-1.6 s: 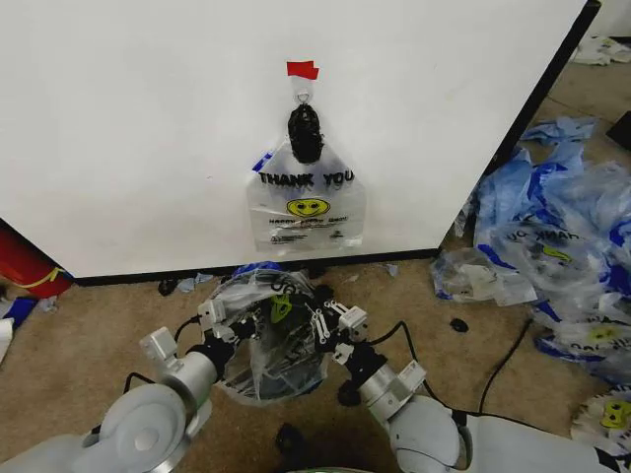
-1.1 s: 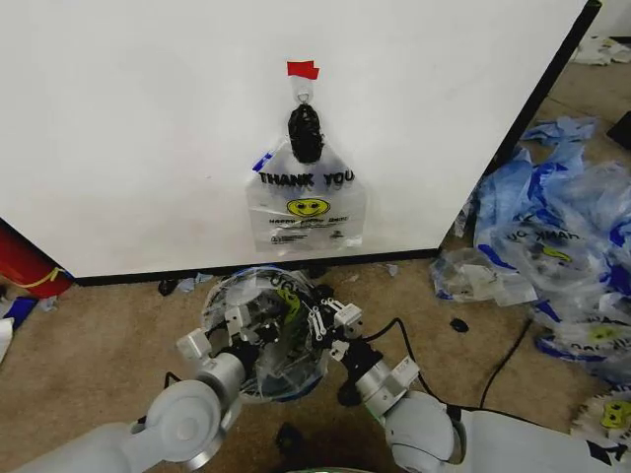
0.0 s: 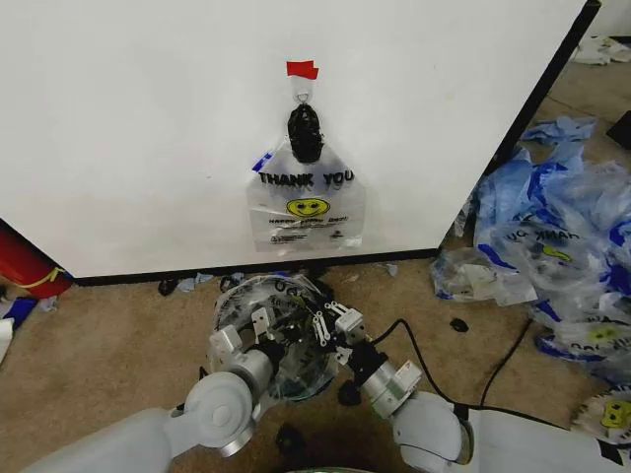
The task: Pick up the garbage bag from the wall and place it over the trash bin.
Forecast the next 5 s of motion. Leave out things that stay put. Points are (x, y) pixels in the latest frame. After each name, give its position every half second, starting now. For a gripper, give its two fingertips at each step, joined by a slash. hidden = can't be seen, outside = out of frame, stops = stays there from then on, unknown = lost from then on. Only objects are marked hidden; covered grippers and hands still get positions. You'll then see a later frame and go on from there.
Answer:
black round trash bin: (276, 335) (286, 339) (297, 344) (306, 349) (315, 345) (323, 336) (330, 326) (336, 316) (337, 305) (346, 286) (341, 286)
clear smiley garbage bag with blue trim: (274, 337) (286, 344) (298, 352) (306, 357) (315, 352) (322, 343) (328, 335) (332, 326) (332, 314) (341, 295) (336, 295)
robot's left gripper: (305, 316)/(305, 316) (318, 311)/(318, 311) (335, 314)/(335, 314) (345, 316)/(345, 316) (347, 318)/(347, 318) (341, 314)/(341, 314) (331, 306)/(331, 306) (301, 286)/(302, 286) (264, 285)/(264, 285) (259, 320)/(266, 318) (261, 328)/(286, 325)
robot's right gripper: (303, 291)/(303, 291) (307, 299)/(306, 299) (321, 302)/(320, 302) (332, 309)/(332, 310) (341, 302)/(340, 302) (354, 291)/(353, 291) (362, 286)/(361, 286) (368, 283)/(368, 283) (381, 275)/(380, 275) (396, 261)/(396, 261) (402, 253)/(402, 253)

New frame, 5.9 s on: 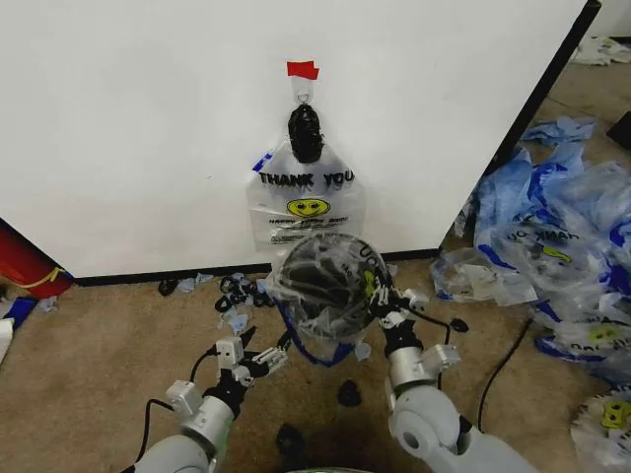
black round trash bin: (331, 287) (335, 293) (328, 288) (320, 284) (317, 286) (317, 286) (317, 286) (317, 287) stops
clear smiley garbage bag with blue trim: (326, 297) (330, 303) (323, 298) (317, 293) (313, 295) (313, 294) (312, 295) (312, 297) (315, 299) stops
robot's left gripper: (255, 328)/(289, 328) (246, 329)/(280, 330) (259, 335)/(293, 335) (264, 338)/(298, 338) (273, 342)/(302, 342) (283, 342)/(295, 342) (289, 348)/(289, 348) (297, 356)/(297, 356) stops
robot's right gripper: (380, 268)/(379, 268) (383, 282)/(383, 282) (377, 270)/(377, 270) (369, 267)/(369, 267) (364, 269)/(364, 268) (366, 270)/(366, 269) (366, 272)/(366, 271) (369, 272)/(369, 272) stops

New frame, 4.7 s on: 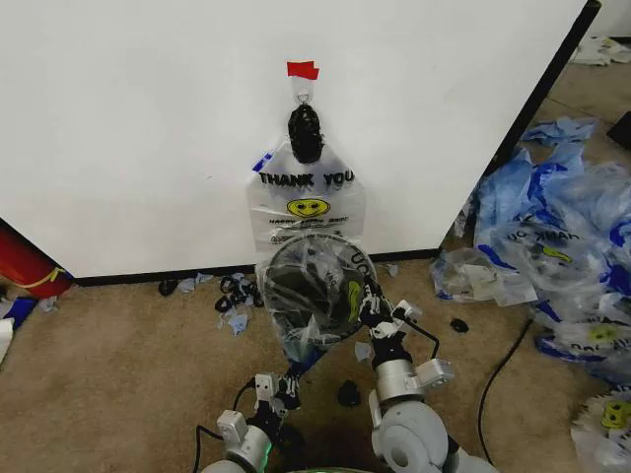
black round trash bin: (318, 290) (323, 290) (324, 294) (317, 312) (309, 338) (308, 345) stops
clear smiley garbage bag with blue trim: (315, 301) (320, 299) (321, 303) (314, 321) (306, 349) (305, 355) (307, 358) stops
robot's left gripper: (302, 363)/(302, 363) (289, 356)/(296, 357) (246, 344)/(273, 346) (221, 328)/(257, 330) (222, 328)/(257, 329) (223, 329)/(258, 330) (223, 330)/(258, 331) (223, 330)/(258, 331) (226, 315)/(261, 316) (189, 258)/(230, 258) (128, 250)/(178, 246)
robot's right gripper: (371, 275)/(371, 275) (374, 275)/(374, 275) (376, 274)/(375, 274) (363, 298)/(363, 298) (352, 322)/(352, 321) (349, 328)/(349, 328) (358, 332)/(345, 327) (373, 339)/(345, 329) (404, 291)/(370, 291) (513, 226)/(470, 225) (590, 252)/(533, 248)

